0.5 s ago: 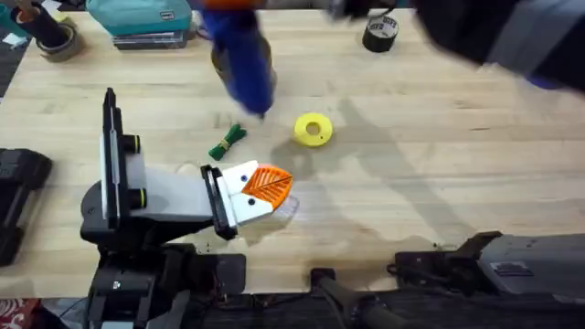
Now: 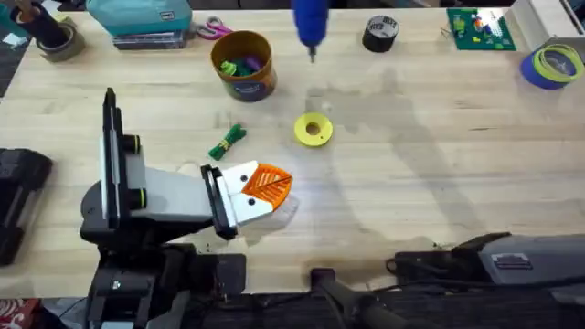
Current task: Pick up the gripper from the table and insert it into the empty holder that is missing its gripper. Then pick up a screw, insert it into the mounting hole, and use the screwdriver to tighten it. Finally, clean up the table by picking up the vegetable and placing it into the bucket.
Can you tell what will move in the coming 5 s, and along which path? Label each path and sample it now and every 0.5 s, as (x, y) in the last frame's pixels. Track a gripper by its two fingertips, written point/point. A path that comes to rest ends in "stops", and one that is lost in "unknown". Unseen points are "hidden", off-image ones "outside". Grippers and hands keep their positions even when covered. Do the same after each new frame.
blue electric screwdriver: (310, 9) (339, 44) (369, 78) (399, 112) stops
left gripper: (292, 175)/(292, 178) (292, 175)/(292, 178) (292, 175)/(292, 178) (292, 175)/(292, 178) (291, 173)/(293, 184) (277, 143)/(299, 188) (227, 121)/(271, 150) (177, 116)/(233, 136) (163, 117)/(220, 139) (192, 124)/(236, 149) (214, 132)/(238, 150)
right gripper: outside outside outside (387, 101)/(383, 122) (381, 71)/(375, 124) (416, 17)/(382, 53) (469, 10)/(413, 29) (486, 51)/(425, 66) (479, 75)/(420, 90) (479, 75)/(421, 89) (474, 76)/(420, 89)

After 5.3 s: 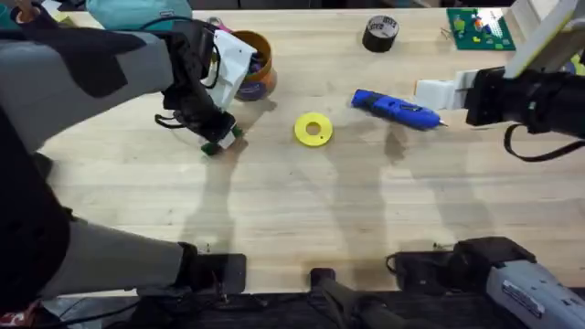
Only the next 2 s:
green toy asparagus bundle: (222, 140) (207, 110) (186, 29) hidden hidden
left gripper: (218, 136)/(229, 144) (202, 105)/(213, 113) (183, 23)/(194, 31) (205, 16)/(217, 23) (221, 35)/(233, 41)

